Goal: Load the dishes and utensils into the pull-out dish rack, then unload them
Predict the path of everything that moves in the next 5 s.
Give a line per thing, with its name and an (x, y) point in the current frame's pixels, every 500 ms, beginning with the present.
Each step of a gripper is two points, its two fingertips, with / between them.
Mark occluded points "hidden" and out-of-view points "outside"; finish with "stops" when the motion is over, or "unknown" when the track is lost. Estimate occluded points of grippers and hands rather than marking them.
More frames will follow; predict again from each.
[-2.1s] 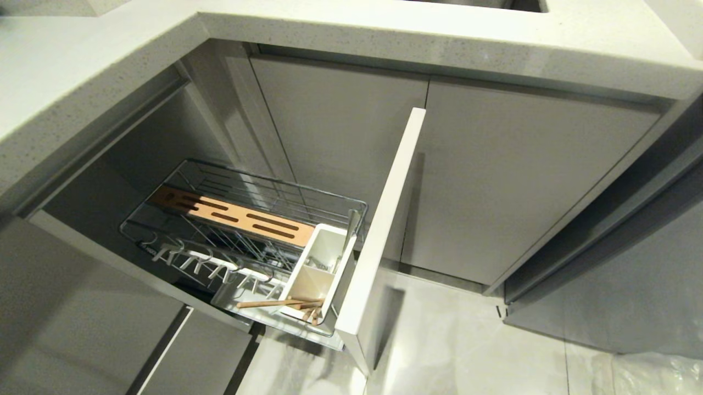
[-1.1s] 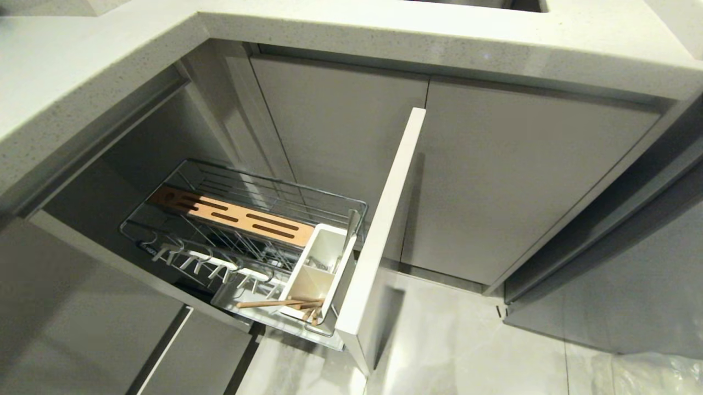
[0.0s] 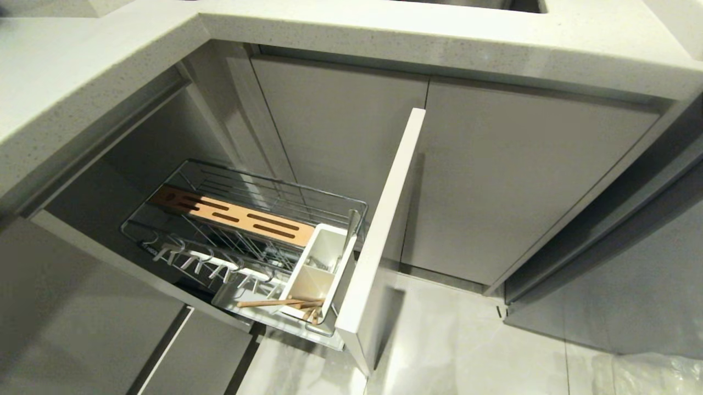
metal spoon: hidden hidden hidden (28, 54) (118, 142) (192, 219) (241, 236) (273, 253) (294, 262) (308, 263) (315, 263)
robot's left gripper: outside outside outside outside (145, 174)/(146, 174) (213, 222)/(214, 222) (255, 244)/(256, 243) (276, 264)/(277, 263) (295, 271)/(296, 271) (308, 267)/(309, 267) (316, 266)/(316, 266)

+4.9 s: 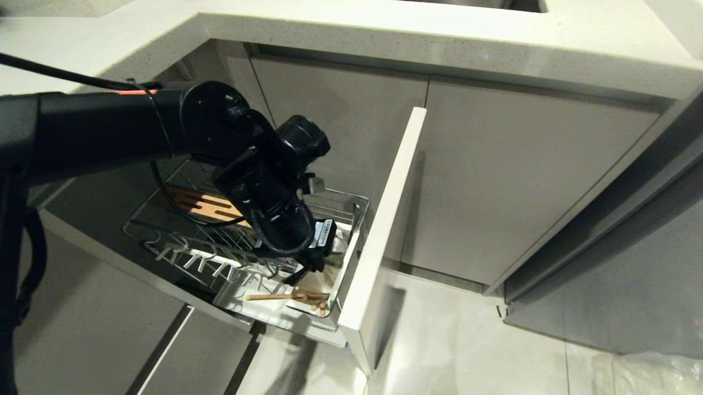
robot's left gripper: (314, 268)/(315, 268) (317, 267)/(318, 267) (312, 267)/(323, 267) (295, 260)/(333, 259) (279, 239)/(320, 236) (267, 209)/(268, 208) (134, 118)/(136, 118) outside outside outside outside

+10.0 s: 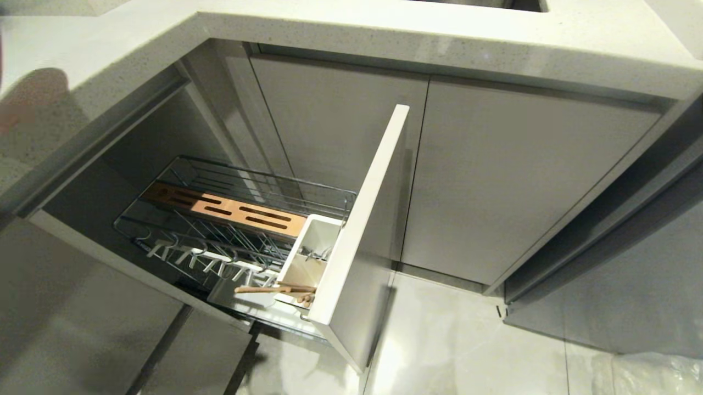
pink plate: (0, 53) (60, 84) (123, 134) (183, 185) (211, 187) (223, 194) (223, 195) (228, 198) (228, 203) (228, 208) (229, 212)
robot's left gripper: outside outside (128, 15)/(129, 11) (176, 97)/(177, 95) (190, 117)/(191, 114) (195, 129)/(195, 126) (187, 134)/(188, 131) (195, 141)/(196, 139) (197, 149)/(197, 148) (202, 160)/(203, 158) (204, 169)/(205, 168)

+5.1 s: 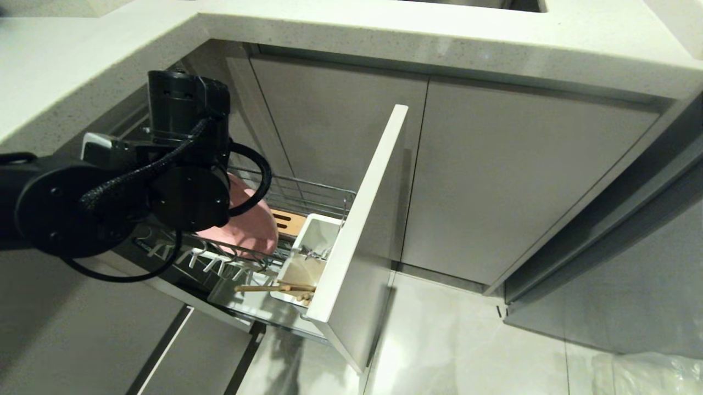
pink plate: (230, 213) (233, 221) (235, 227) (234, 230) (233, 231) stops
robot's left gripper: (205, 170)/(205, 169) (210, 180)/(211, 179) (212, 190)/(212, 189) (209, 190)/(210, 189) (207, 190)/(208, 189) (202, 212)/(216, 181) (197, 225)/(223, 177) (176, 219)/(208, 159) (162, 156)/(164, 152) (120, 63)/(121, 62) outside

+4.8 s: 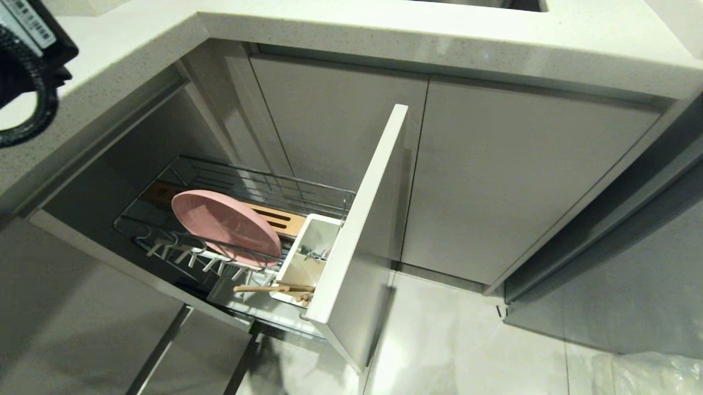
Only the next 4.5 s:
robot's left gripper: (52, 72)/(54, 71) outside outside outside outside outside outside outside outside outside

